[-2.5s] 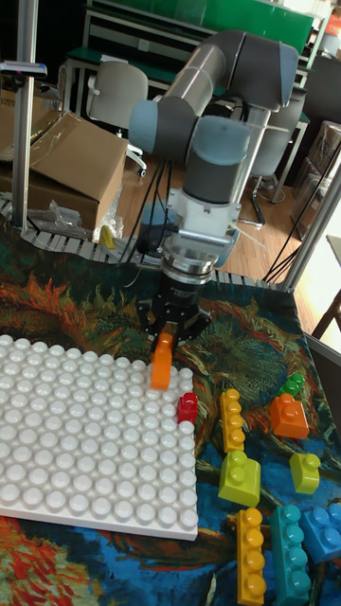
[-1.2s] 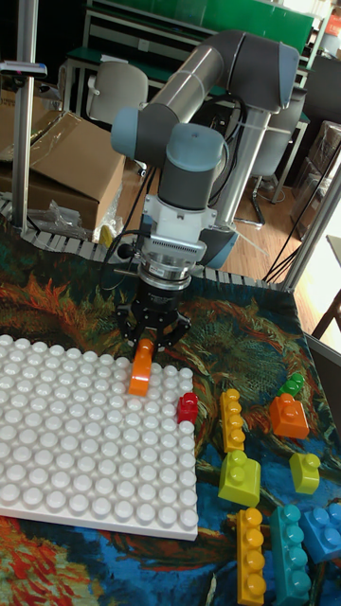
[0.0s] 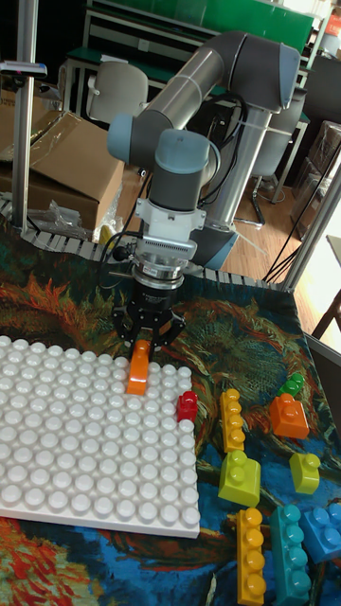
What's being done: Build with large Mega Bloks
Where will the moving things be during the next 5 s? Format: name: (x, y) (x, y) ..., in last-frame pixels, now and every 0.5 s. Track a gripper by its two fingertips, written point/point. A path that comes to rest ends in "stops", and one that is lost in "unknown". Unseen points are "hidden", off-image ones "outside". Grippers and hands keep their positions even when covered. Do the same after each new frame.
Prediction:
narrow orange curved block: (139, 369) (139, 370) (140, 372) (141, 374) (142, 376) (143, 377) (143, 378) stops
white studded baseplate: (96, 439) (97, 440) (98, 442) (99, 444) (101, 448) (103, 452) stops
small red block: (187, 407) (188, 407) (190, 408) (191, 409) (193, 410) (194, 412) stops
black two-finger gripper: (131, 360)/(151, 363) (131, 361)/(151, 364) (131, 363)/(152, 365) (132, 365)/(152, 367) (129, 366)/(156, 368) (125, 366)/(160, 368) (125, 362)/(158, 364) (125, 354)/(153, 357) (131, 352)/(150, 354) (141, 352)/(148, 353) (142, 356)/(147, 357)

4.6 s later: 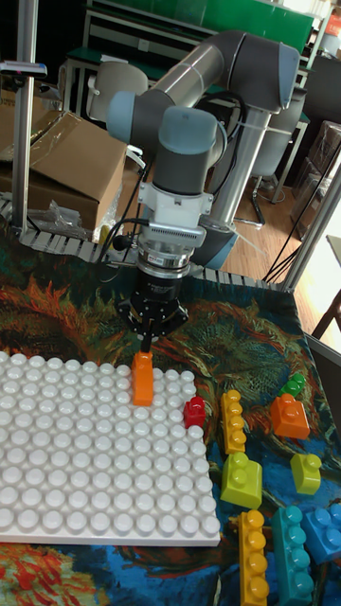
black two-finger gripper: (143, 352)/(148, 353) (142, 357)/(147, 358) (141, 358)/(145, 359) (137, 350)/(141, 351) (143, 352)/(157, 354) (151, 353)/(178, 357) (164, 358)/(200, 362) (186, 366)/(224, 371) (204, 376)/(244, 381) (217, 388)/(256, 393) (223, 397)/(261, 402)

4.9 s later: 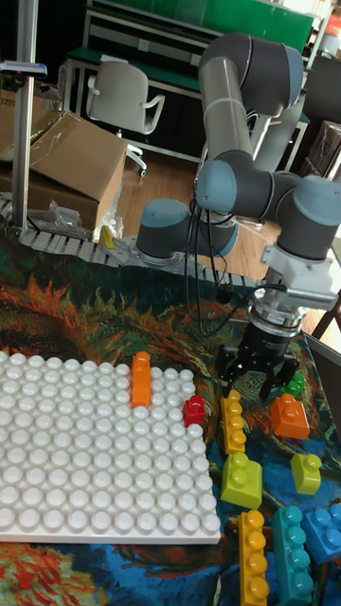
yellow four-stud block: (233, 422) (233, 422) (234, 422) (237, 421) (244, 410) (246, 402) (246, 394) (235, 376) (212, 361) (183, 357) (154, 358)
black two-finger gripper: (225, 396)/(263, 400) (218, 402)/(254, 407) (221, 405)/(250, 409) (227, 405)/(249, 408) (232, 393)/(253, 396) (233, 385)/(253, 388) (232, 377)/(253, 380) (221, 360)/(242, 362) (198, 345)/(218, 347) (169, 342)/(190, 344) (142, 343)/(163, 345)

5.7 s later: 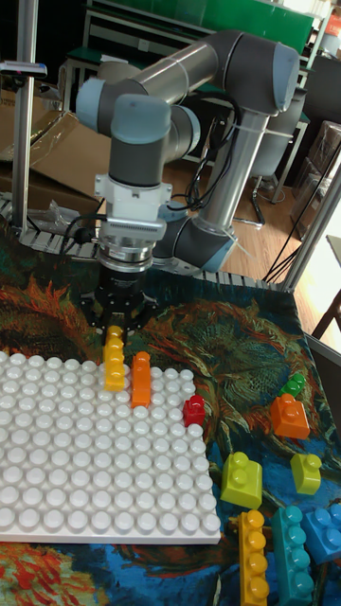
yellow four-stud block: (114, 359) (110, 367) (106, 374) (106, 376) (105, 378) (105, 380) (106, 381) (106, 383) stops
black two-finger gripper: (104, 344)/(125, 346) (100, 352)/(121, 354) (96, 359)/(118, 361) (96, 361)/(117, 363) (96, 364)/(117, 364) (96, 366)/(117, 366) (96, 367)/(117, 368) (96, 368)/(119, 369) (95, 369)/(122, 369) (93, 369)/(125, 369) (94, 370)/(128, 369)

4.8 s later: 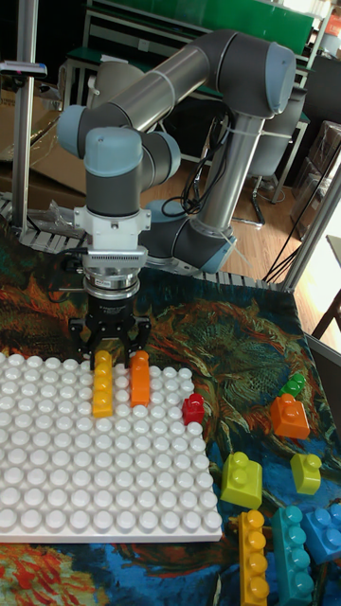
black two-finger gripper: (92, 370)/(127, 369) (98, 370)/(131, 369) (100, 368)/(131, 367) (100, 365)/(127, 364) (109, 366)/(125, 365) (118, 366)/(123, 366) (114, 368)/(119, 368) (111, 370)/(115, 370) (108, 370)/(112, 370) (107, 363)/(112, 364) (106, 366)/(110, 367)

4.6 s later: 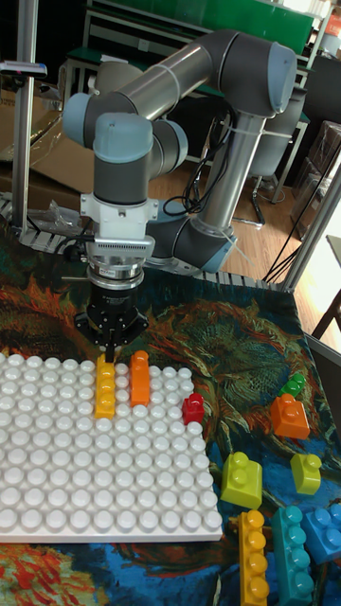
black two-finger gripper: (107, 362)/(111, 363) (105, 367)/(109, 368) (104, 368)/(109, 369) (103, 364)/(107, 365) (96, 351)/(100, 352) (95, 346)/(103, 347) (115, 359)/(136, 360) (137, 370)/(170, 371) (165, 377)/(205, 378) (190, 383)/(234, 384) (214, 387)/(256, 389)

